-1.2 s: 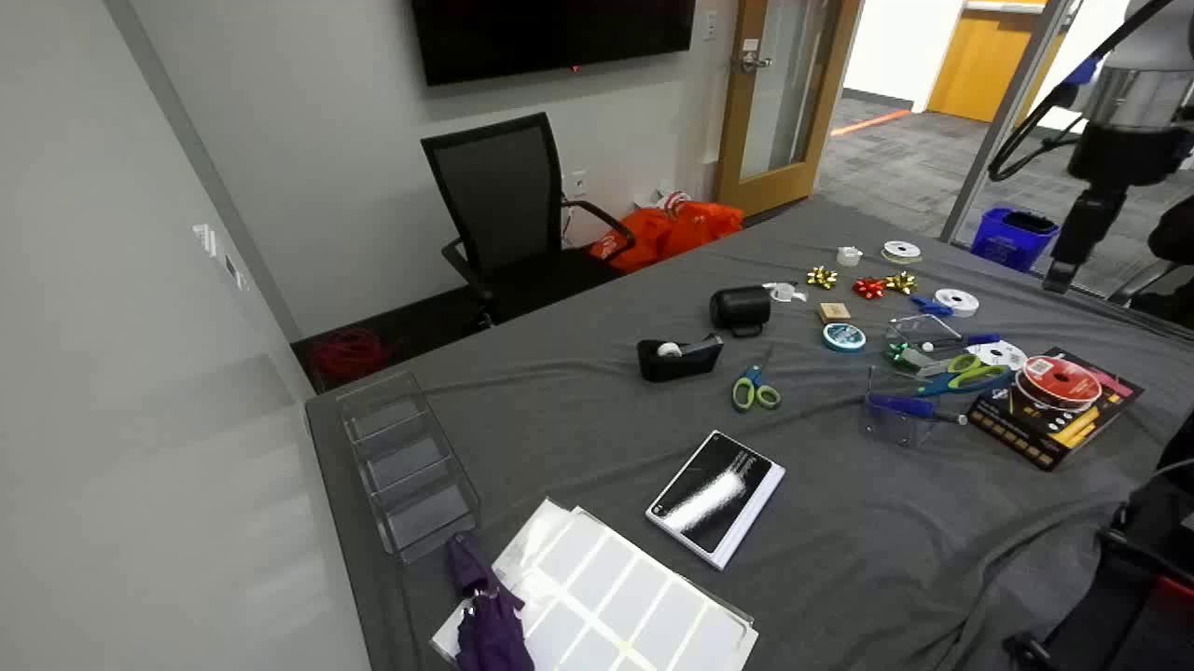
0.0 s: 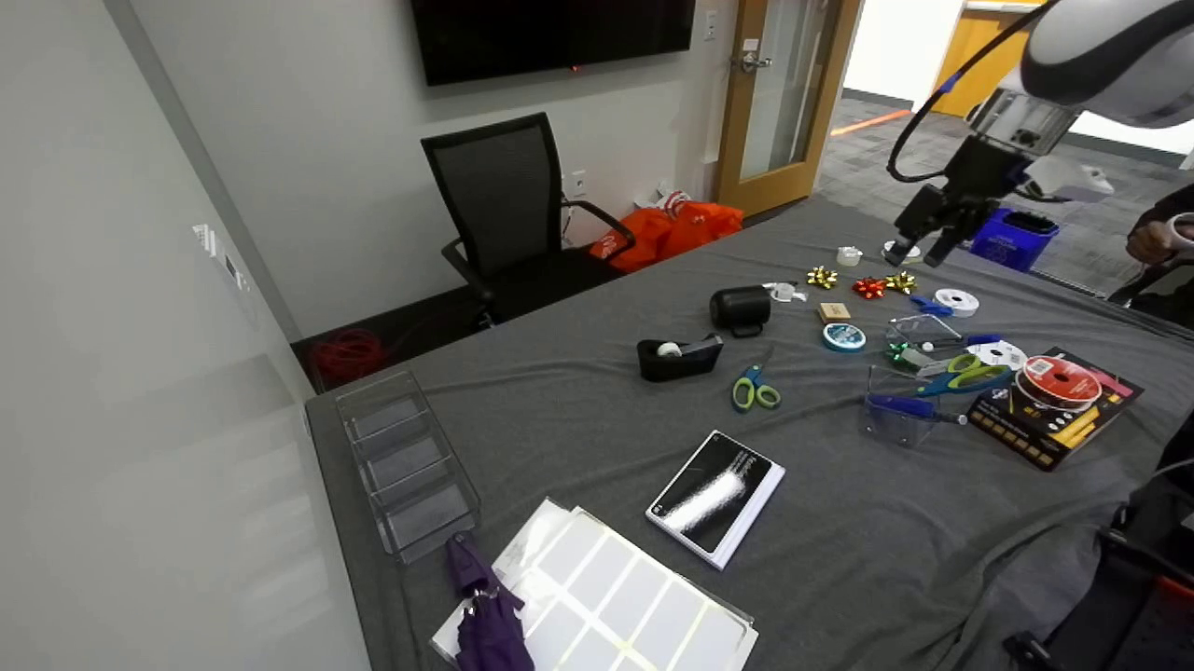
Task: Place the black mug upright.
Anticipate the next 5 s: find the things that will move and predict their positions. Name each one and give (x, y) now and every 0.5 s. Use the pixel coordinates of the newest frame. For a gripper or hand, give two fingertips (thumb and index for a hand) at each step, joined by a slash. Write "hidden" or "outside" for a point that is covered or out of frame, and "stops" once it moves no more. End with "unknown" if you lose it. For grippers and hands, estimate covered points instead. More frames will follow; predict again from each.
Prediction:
robot gripper: (894, 257)/(929, 263) (845, 254)/(880, 262) (797, 252)/(830, 261) (786, 259)/(820, 270) (775, 266)/(810, 280) (764, 278)/(796, 294) (747, 281)/(775, 301) (740, 284)/(767, 301) (739, 285)/(758, 296) (743, 282)/(753, 287) (744, 277)/(754, 283)
human hand: (1168, 226)/(1173, 246) outside outside outside (1183, 190)/(1190, 205) (1173, 196)/(1185, 211) (1159, 198)/(1173, 214) (1143, 216)/(1157, 232) (1134, 229)/(1147, 244) outside outside

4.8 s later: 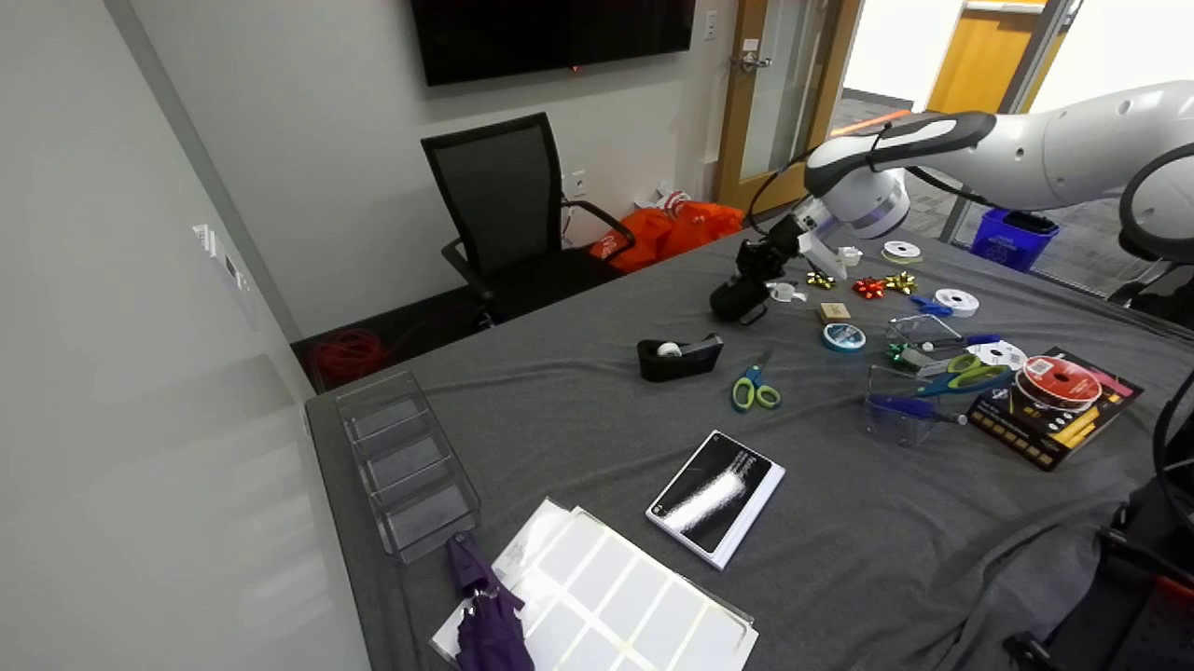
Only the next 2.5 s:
black mug: (739, 298) (746, 293) (753, 290) (759, 296) (766, 303) (770, 308)

